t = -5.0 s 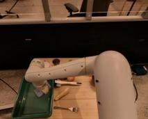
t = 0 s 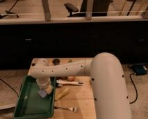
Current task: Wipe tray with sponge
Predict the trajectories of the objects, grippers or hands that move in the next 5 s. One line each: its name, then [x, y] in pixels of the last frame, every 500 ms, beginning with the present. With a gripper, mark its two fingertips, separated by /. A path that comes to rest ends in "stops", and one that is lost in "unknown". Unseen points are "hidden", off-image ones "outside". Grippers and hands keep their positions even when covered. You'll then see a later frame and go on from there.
blue-gray sponge: [43, 93] [43, 93] [42, 94] [40, 95] [42, 98] [41, 97] [36, 97] [34, 104] [37, 107] [41, 100] [36, 98]
robot's right gripper: [45, 93]/[45, 92] [46, 93]/[45, 92] [45, 93]/[44, 93] [43, 95]/[42, 95] [44, 97]/[43, 97] [44, 96]/[43, 96] [38, 96]/[37, 96] [36, 104]/[35, 104] [39, 107]/[38, 106] [43, 99]/[42, 99] [38, 98]/[37, 97]

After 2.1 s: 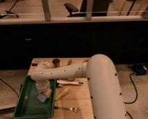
blue-gray sponge: [42, 98] [40, 97] [35, 97] [34, 105] [38, 106] [41, 99] [36, 99] [36, 104] [39, 106] [41, 101] [40, 98]
robot's right gripper: [44, 97]/[43, 97] [44, 96]/[43, 95] [37, 97]/[36, 97] [36, 105]/[35, 105] [41, 105]/[40, 105] [43, 98]/[42, 98] [36, 98]/[35, 98] [34, 104]/[33, 104] [41, 105]/[40, 105] [43, 100]/[42, 100] [40, 96]/[39, 96]

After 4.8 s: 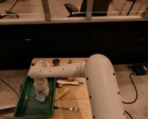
blue-gray sponge: [41, 97] [38, 101] [36, 104] [41, 103] [40, 98] [36, 97] stops
robot's right gripper: [42, 97]/[41, 97] [36, 97]/[35, 97] [35, 105]/[34, 105] [43, 102]/[42, 102] [41, 97]/[40, 97] [37, 97]/[36, 97] stops

